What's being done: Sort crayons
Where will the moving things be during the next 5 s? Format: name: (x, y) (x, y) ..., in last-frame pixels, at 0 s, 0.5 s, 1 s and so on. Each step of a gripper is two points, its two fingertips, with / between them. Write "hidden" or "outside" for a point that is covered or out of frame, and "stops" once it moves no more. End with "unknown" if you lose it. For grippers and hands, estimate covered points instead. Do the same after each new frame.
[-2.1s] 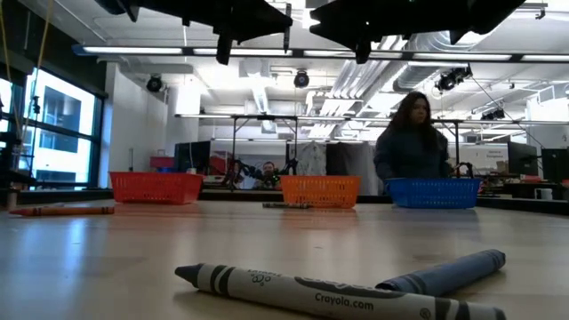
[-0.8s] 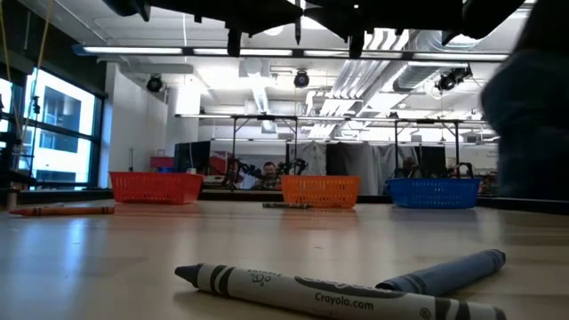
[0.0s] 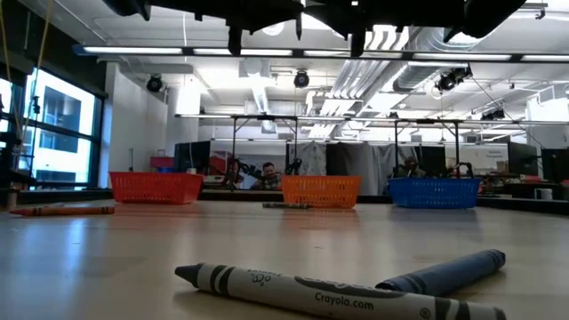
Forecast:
dark crayon: (299, 16) (300, 17) (300, 20) (300, 23) (300, 27) (293, 44) (285, 61) (269, 76) (238, 90) (207, 103) (206, 108)
robot's left gripper: (300, 10)/(300, 10) (302, 12)/(302, 12) (303, 13)/(303, 13) (302, 14)/(304, 10) (300, 24)/(306, 11) (295, 50)/(301, 38) (241, 98)/(247, 95) (189, 99)/(194, 98) (150, 103)/(154, 103) (142, 103)/(147, 102) (134, 109)/(139, 110)
robot's right gripper: outside/(304, 9) outside/(290, 8) (289, 2)/(289, 4) (289, 3)/(289, 3) (289, 16)/(289, 16) (297, 21)/(297, 22) (296, 54)/(296, 54) (247, 73)/(247, 73) (212, 89)/(212, 90) (183, 100)/(183, 101) (186, 99)/(187, 99)

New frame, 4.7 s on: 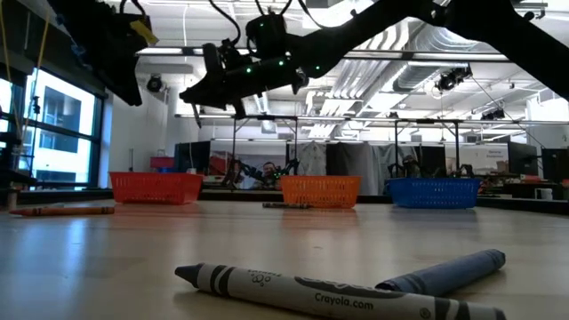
dark crayon: (195, 108) (213, 108) (232, 109) (256, 119) (272, 122) (256, 99) (240, 76) (226, 51) (221, 32) (219, 19) (217, 14)
robot's left gripper: (138, 103)/(143, 104) (147, 111)/(152, 112) (145, 112)/(150, 113) (145, 95)/(151, 99) (138, 83)/(146, 85) (171, 89)/(177, 91) (183, 78)/(185, 73) (182, 66)/(185, 62) (188, 64)/(192, 58) (200, 49)/(205, 41) (209, 33)/(214, 24)
robot's right gripper: (183, 96)/(184, 97) (183, 88)/(183, 88) (222, 107)/(223, 108) (259, 131)/(259, 131) (257, 111)/(257, 112) (230, 80)/(230, 80) (222, 73)/(222, 74) (210, 29)/(210, 30) (208, 12)/(207, 13) outside outside

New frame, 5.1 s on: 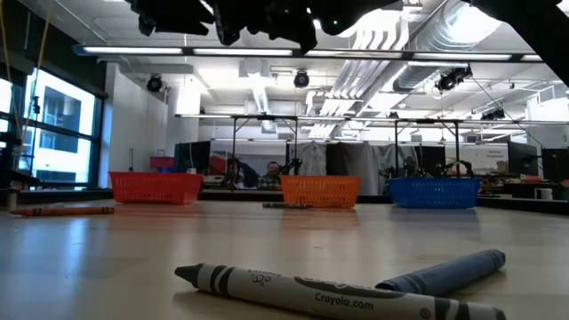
dark crayon: (217, 13) (215, 10) (214, 10) (213, 10) (199, 22) (157, 67) (162, 124) (160, 168) hidden hidden hidden
robot's left gripper: (210, 30)/(216, 20) (218, 21)/(223, 10) (225, 26)/(226, 23) (225, 24)/(225, 24) (209, 28)/(210, 28) (159, 95)/(160, 95) (154, 145)/(155, 145) (158, 169)/(159, 170) (177, 157)/(179, 157) (133, 141)/(133, 136) (88, 177)/(89, 176)
robot's right gripper: outside outside outside outside (223, 12)/(217, 26) (236, 61)/(233, 72) (262, 56)/(256, 70) (310, 63)/(305, 76) (321, 74)/(318, 87) (333, 67)/(327, 81) (380, 81)/(374, 95)

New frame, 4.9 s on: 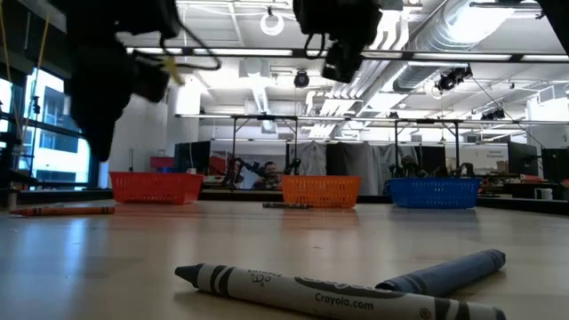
orange crayon: (62, 212) (62, 212) (62, 212) (62, 212) (58, 211) (38, 210) (35, 210) (43, 210) (42, 210) (40, 210) (37, 210)
gray-blue crayon: (37, 208) (37, 208) (37, 208) (37, 208) (36, 208) (27, 208) stops
robot's left gripper: (101, 163)/(102, 161) (116, 183)/(117, 181) (157, 169)/(156, 165) (108, 185)/(106, 183) (81, 215)/(79, 215) (104, 207)/(103, 208) (32, 188)/(33, 188) (64, 194)/(69, 195) (58, 194)/(67, 195) (58, 195)/(84, 196) (71, 205)/(96, 206)
robot's right gripper: (352, 65)/(346, 80) (408, 102)/(402, 113) (407, 116)/(402, 127) (402, 125)/(397, 136) (400, 124)/(394, 135) (400, 123)/(394, 134) (399, 123)/(393, 133) (405, 126)/(395, 135) (404, 133)/(394, 140) (395, 137)/(386, 142) (393, 138)/(384, 143)

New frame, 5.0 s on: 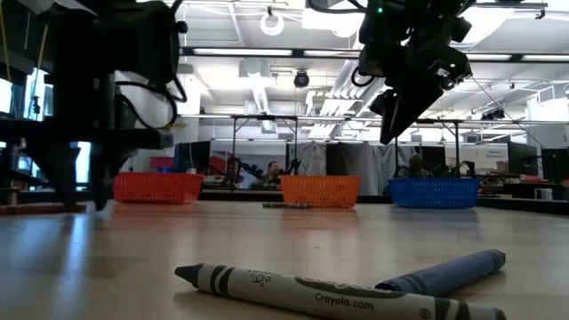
orange crayon: (37, 210) (39, 210) (40, 210) (65, 194) (125, 154) (185, 115) (230, 55) (260, 9) (275, 4) (287, 2) (287, 2)
robot's left gripper: (71, 205)/(96, 206) (32, 192)/(54, 199) (13, 211)/(31, 219) (18, 219)/(23, 222) (37, 205)/(37, 205) (167, 141)/(168, 141) (238, 25)/(238, 25) (264, 6)/(264, 6) outside outside outside
robot's right gripper: (393, 138)/(384, 143) (392, 136)/(384, 142) (392, 136)/(384, 142) (392, 136)/(384, 142) (388, 134)/(380, 140) (354, 116)/(348, 123) (285, 20)/(285, 30) outside outside outside outside

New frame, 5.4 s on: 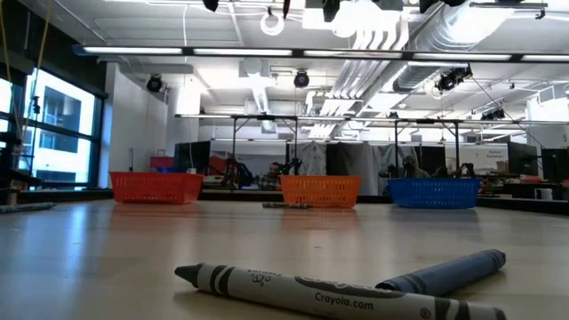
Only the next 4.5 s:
orange crayon: (287, 2) (329, 32) (370, 63) (409, 99) (421, 128) (425, 156) hidden hidden hidden hidden
robot's left gripper: outside (285, 1)/outside (279, 16)/(286, 11) (275, 23)/(282, 18) (272, 28)/(279, 23) (270, 32)/(277, 27) (270, 33)/(277, 28) (270, 33)/(277, 28) (267, 35)/(274, 30) (274, 23)/(281, 18)
robot's right gripper: outside (286, 3)/(286, 4) (359, 60)/(359, 61) (395, 100)/(395, 101) (401, 127)/(402, 127) (415, 156)/(416, 156) (415, 164)/(417, 164) (415, 164)/(418, 164) (441, 149)/(446, 152) (541, 149)/(543, 155)

